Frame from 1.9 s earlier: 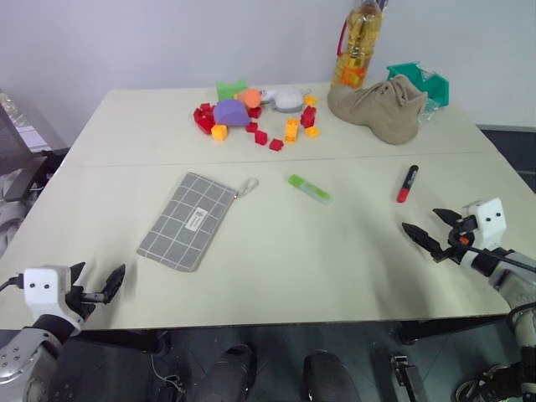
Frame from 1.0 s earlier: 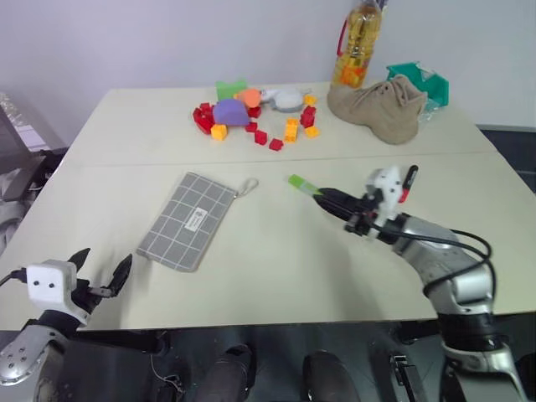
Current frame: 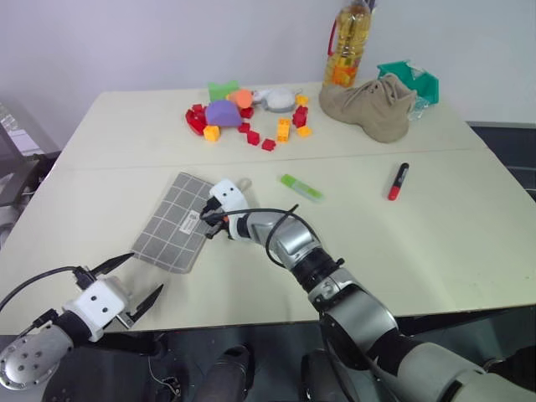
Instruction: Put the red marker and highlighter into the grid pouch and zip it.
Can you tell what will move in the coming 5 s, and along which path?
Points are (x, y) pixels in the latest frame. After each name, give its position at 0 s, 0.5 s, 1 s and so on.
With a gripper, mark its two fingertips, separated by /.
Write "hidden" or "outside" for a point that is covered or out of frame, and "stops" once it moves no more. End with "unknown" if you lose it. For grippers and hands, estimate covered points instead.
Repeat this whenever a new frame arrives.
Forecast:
gray grid pouch: (178, 223) (185, 212) (184, 206) (179, 207) (177, 207) (180, 202) (192, 200) (205, 200) (216, 199) (227, 190) (234, 181)
green highlighter: (302, 188) (300, 188) (296, 188) (292, 188) (292, 188) (292, 188) hidden hidden hidden hidden (295, 188)
red and black marker: (399, 182) (397, 181) (391, 179) (386, 177) (386, 177) (386, 177) (385, 177) (385, 177) (385, 177) (387, 178) (390, 179)
left gripper: (136, 253)/(163, 284) (161, 228)/(181, 260) (162, 224)/(184, 255) (155, 230)/(177, 260) (159, 218)/(178, 249) (177, 223)/(183, 233) (183, 220)/(187, 224) (186, 214)/(192, 217) (188, 209)/(195, 212) (202, 206)/(208, 210) (211, 198)/(216, 204)
right gripper: (200, 217)/(203, 212) (204, 211)/(207, 207) (204, 206)/(207, 202) (200, 209)/(203, 204) (204, 209)/(207, 204) (235, 197)/(238, 194) (247, 187)/(251, 184) (253, 178)/(259, 173) (260, 168)/(263, 166) (230, 192)/(233, 189) (209, 218)/(214, 200)

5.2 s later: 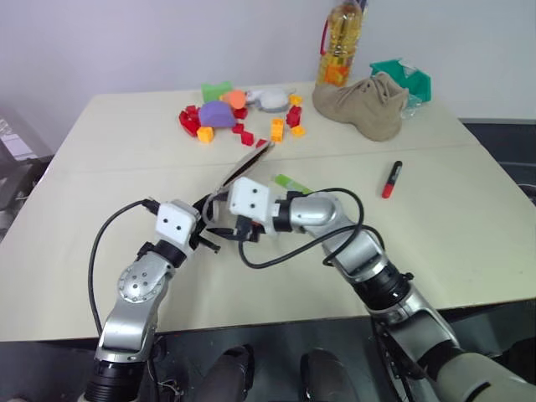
gray grid pouch: (234, 178) (221, 186) (221, 185) (229, 184) (237, 183) (247, 199) (255, 208) (256, 189) stops
green highlighter: (296, 188) (297, 188) (295, 187) (291, 183) (286, 181) (281, 199) (274, 207) (264, 185) hidden hidden hidden
red and black marker: (392, 179) (392, 179) (392, 179) (392, 179) (393, 179) (394, 180) (395, 180) (395, 180) (382, 177) (327, 168) (310, 187)
left gripper: (212, 193)/(217, 199) (194, 197)/(200, 201) (194, 198)/(199, 201) (202, 198)/(208, 202) (210, 199)/(216, 202) (226, 216)/(230, 220) (236, 224)/(240, 229) (229, 201)/(235, 205) (234, 202)/(240, 205) (229, 196)/(234, 199) (232, 200)/(237, 204)
right gripper: (205, 229)/(213, 197) (275, 201)/(287, 177) (293, 197)/(304, 180) (292, 195)/(301, 180) (291, 193)/(299, 181) (290, 217)/(298, 192) (303, 227)/(314, 196) (364, 191)/(383, 176) (371, 187)/(378, 181) (335, 178)/(340, 170) (319, 195)/(323, 185)

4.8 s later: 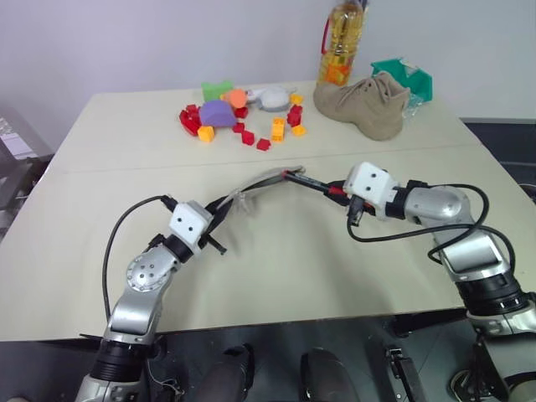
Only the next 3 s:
gray grid pouch: (255, 186) (261, 191) (271, 202) (276, 179) (279, 161) (272, 169) (276, 193)
red and black marker: (315, 184) (301, 190) (281, 203) hidden hidden hidden hidden
left gripper: (229, 196)/(234, 199) (237, 207)/(243, 210) (251, 215)/(255, 220) (247, 191)/(253, 194) (243, 171)/(250, 173) (238, 178)/(245, 182) (209, 197)/(231, 214)
right gripper: (323, 193)/(327, 183) (313, 197)/(316, 188) (292, 215)/(298, 189) (269, 202)/(281, 180) (253, 184)/(265, 173) (284, 162)/(288, 158) (334, 186)/(352, 172)

